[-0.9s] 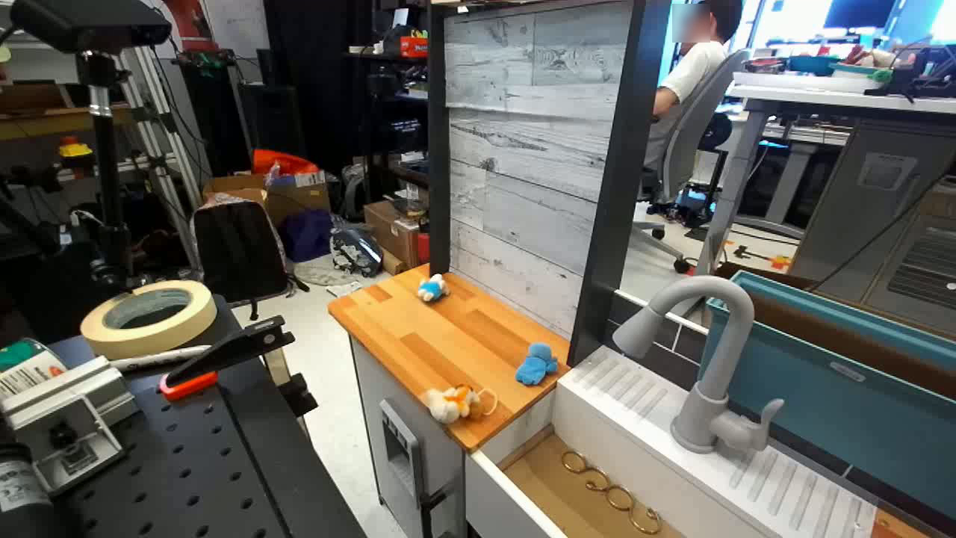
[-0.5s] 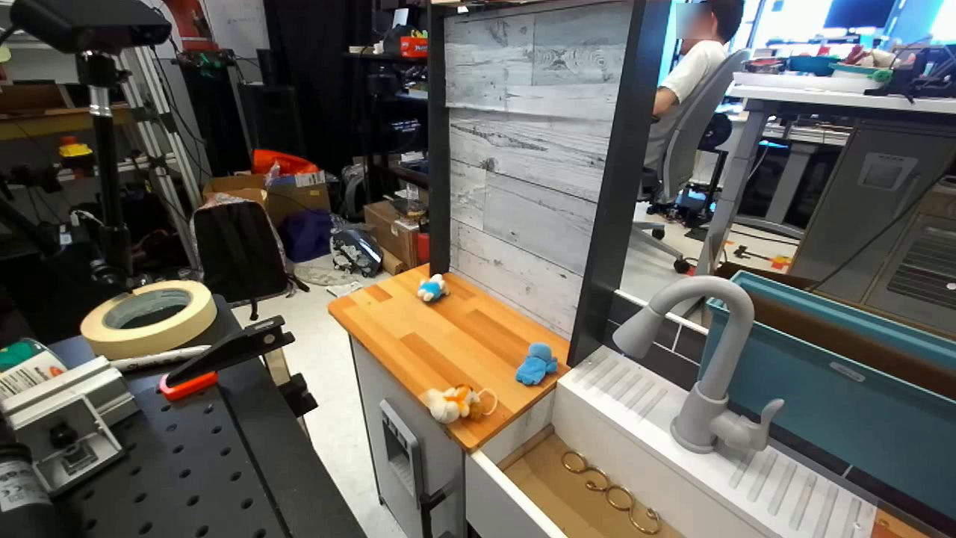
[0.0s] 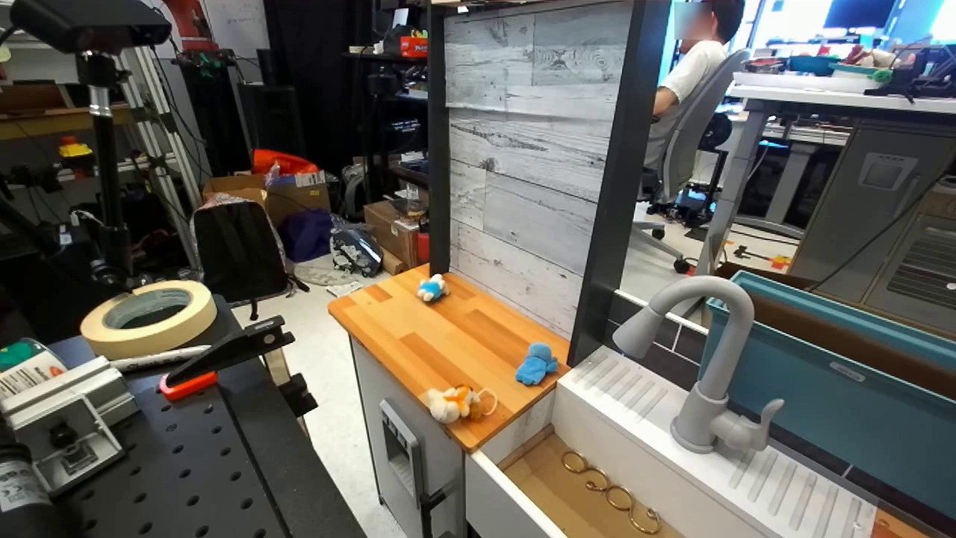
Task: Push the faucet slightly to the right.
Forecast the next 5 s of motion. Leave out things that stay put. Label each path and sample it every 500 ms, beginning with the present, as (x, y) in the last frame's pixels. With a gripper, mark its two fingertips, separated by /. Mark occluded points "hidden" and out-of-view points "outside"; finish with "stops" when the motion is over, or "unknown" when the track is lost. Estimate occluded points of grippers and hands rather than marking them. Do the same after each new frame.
gripper: outside outside outside (693, 165)/(541, 164) (667, 279)/(561, 250) (657, 314)/(580, 280) (664, 321)/(603, 285) (664, 344)/(611, 304) (670, 358)/(615, 318) (667, 366)/(624, 337) (666, 367)/(638, 348)

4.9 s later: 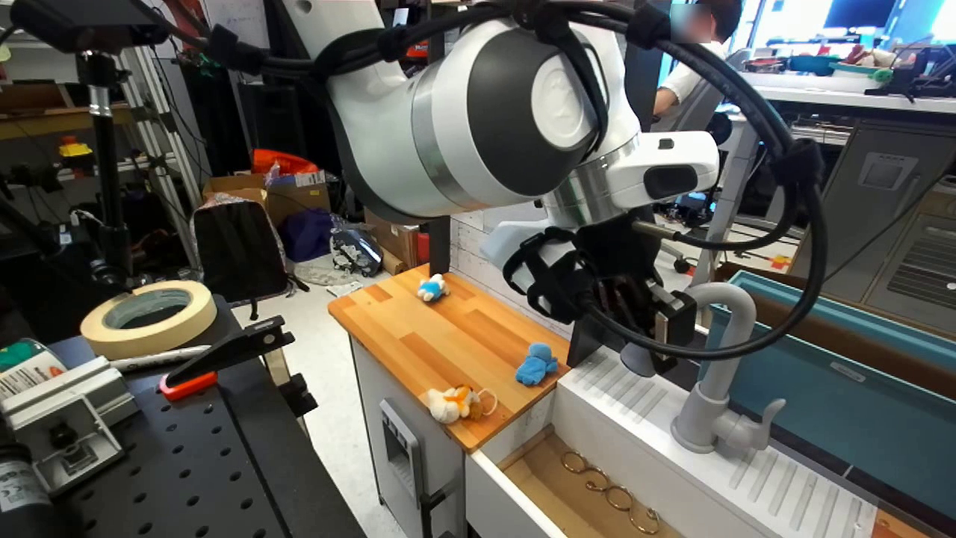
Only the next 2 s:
gripper: (665, 366)/(637, 347) (703, 405)/(661, 373) (740, 416)/(681, 372) (753, 408)/(653, 345) (669, 346)/(562, 285)

